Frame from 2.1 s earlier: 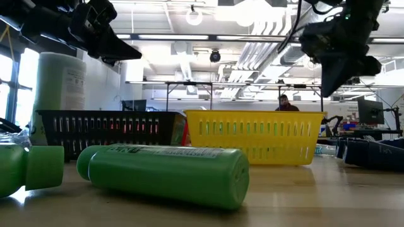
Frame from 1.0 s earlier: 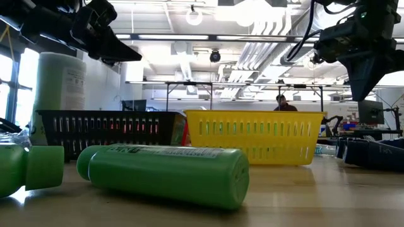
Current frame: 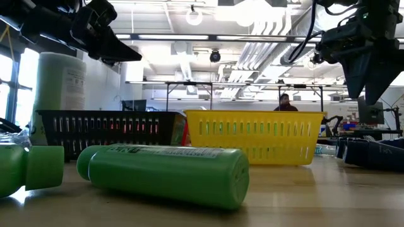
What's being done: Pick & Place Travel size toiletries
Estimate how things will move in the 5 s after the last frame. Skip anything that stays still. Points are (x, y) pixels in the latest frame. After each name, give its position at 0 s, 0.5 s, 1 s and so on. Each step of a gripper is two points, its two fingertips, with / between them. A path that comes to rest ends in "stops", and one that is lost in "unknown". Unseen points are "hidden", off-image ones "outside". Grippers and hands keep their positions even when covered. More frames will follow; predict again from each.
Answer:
dark blue tube: (353, 151) (353, 151) (353, 151) (353, 151) (353, 151) (353, 151) (353, 151) (356, 137) (330, 108) (299, 77) (271, 52)
robot's right gripper: (354, 100)/(370, 104) (381, 119)/(398, 122) (380, 140)/(399, 147) (392, 160)/outside (397, 161)/outside (397, 161)/outside (399, 161)/outside (386, 143)/(394, 146) (350, 115)/(356, 122) (291, 75)/(294, 84) (272, 58)/(274, 68)

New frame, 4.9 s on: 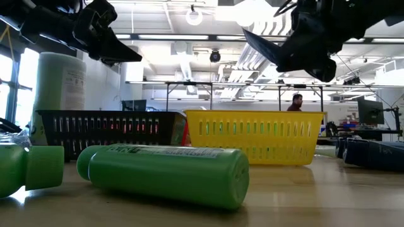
dark blue tube: (274, 52) (258, 50) (243, 56) (244, 72) (252, 100) (255, 123) (256, 148) (256, 153) stops
robot's left gripper: (142, 58)/(142, 58) (141, 59)/(141, 59) (141, 59)/(141, 59) (140, 62)/(140, 62) (138, 66)/(138, 66) stops
robot's right gripper: (275, 59)/(276, 69) (263, 55)/(264, 69) (254, 56)/(255, 71) (267, 86)/(267, 99) (280, 101)/(280, 112) (284, 99)/(283, 111) (268, 92)/(267, 110) (267, 56)/(266, 64) (284, 29)/(283, 32) (261, 36)/(261, 38) (270, 65)/(270, 66)

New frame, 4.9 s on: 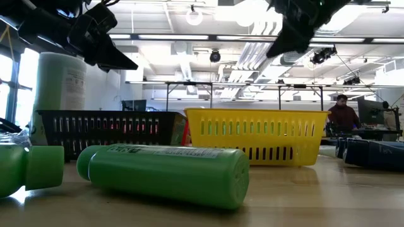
robot's left gripper: (137, 67)/(137, 67) (136, 69)/(136, 69) (136, 69)/(136, 69) (142, 56)/(142, 56) (150, 61)/(150, 61) (156, 70)/(156, 70) (156, 71)/(156, 71) (171, 73)/(171, 73) (187, 67)/(187, 67) (171, 92)/(171, 92) (154, 91)/(154, 91)
robot's right gripper: (268, 56)/(268, 58) (264, 79)/(264, 81) (268, 93)/(269, 94) (271, 98)/(272, 98) (264, 82)/(265, 83) (265, 77)/(265, 78) (273, 67)/(274, 68) (283, 62)/(283, 63) (283, 69)/(284, 70) stops

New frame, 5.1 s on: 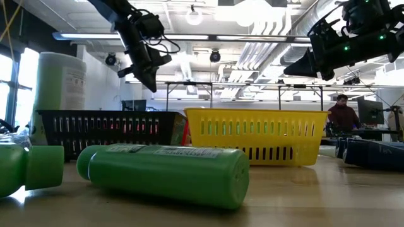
robot's left gripper: (154, 92)/(154, 92) (150, 104)/(159, 102) (141, 106)/(158, 107) (141, 116)/(158, 116) (134, 129)/(151, 131) (136, 138)/(153, 139) (137, 138)/(152, 139) (139, 138)/(149, 139) (140, 138)/(149, 139) (143, 137)/(152, 138) (149, 123)/(158, 123)

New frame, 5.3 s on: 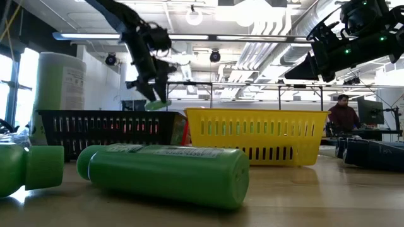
small green bottle: (158, 105) (158, 82) (159, 59) (147, 49) (136, 79) hidden hidden hidden hidden hidden hidden
robot's left gripper: (156, 103)/(164, 101) (166, 75)/(172, 71) (166, 63)/(168, 56) (155, 46)/(152, 35) (145, 80)/(143, 76) (133, 122)/(132, 127) (128, 132)/(125, 138) (133, 132)/(130, 139) (137, 124)/(135, 127) (203, 47)/(206, 43) (237, 55)/(239, 53)
robot's right gripper: (285, 76)/(286, 77) (285, 76)/(286, 76) (283, 67)/(284, 68) (282, 50)/(283, 51) (281, 46)/(281, 47) (281, 41)/(282, 42) stops

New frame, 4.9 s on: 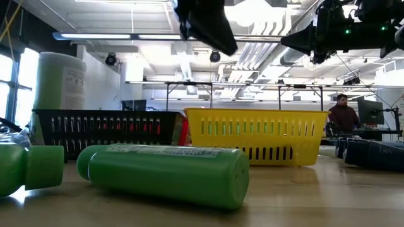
robot's left gripper: (232, 54)/(234, 51) (253, 58)/(254, 58) (259, 62)/(259, 62) (256, 69)/(256, 69) (254, 72)/(254, 72) (241, 70)/(241, 70) (204, 55)/(204, 55) (178, 46)/(178, 46) (136, 30)/(136, 30) (88, 60)/(88, 60) (37, 62)/(37, 62)
robot's right gripper: (281, 41)/(281, 42) (281, 41)/(281, 42) (281, 41)/(281, 42) (281, 42)/(281, 43) (281, 42)/(281, 42) (281, 42)/(281, 43) (282, 46)/(282, 47) (282, 48)/(282, 48) stops

